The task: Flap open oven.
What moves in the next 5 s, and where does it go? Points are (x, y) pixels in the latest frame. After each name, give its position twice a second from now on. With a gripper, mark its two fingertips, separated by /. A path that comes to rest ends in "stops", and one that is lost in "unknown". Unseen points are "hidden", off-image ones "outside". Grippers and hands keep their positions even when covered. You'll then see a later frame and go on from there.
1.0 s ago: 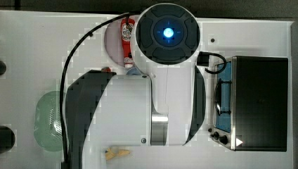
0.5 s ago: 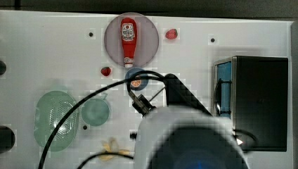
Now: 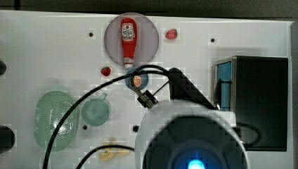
blue oven door with black handle: (223, 97) (223, 97) (223, 97) (223, 97) (223, 97) (223, 97) (223, 97) (223, 97) (222, 97) (213, 97) (200, 96)
gripper: (172, 126)/(155, 107) (172, 125)/(164, 116) (192, 108)/(184, 103) (222, 101)/(213, 98) (233, 99)/(225, 97) (230, 104)/(223, 102) (231, 100)/(224, 99) (230, 99)/(222, 99) (222, 98)/(214, 98) (211, 95)/(204, 95) (186, 95)/(179, 96)

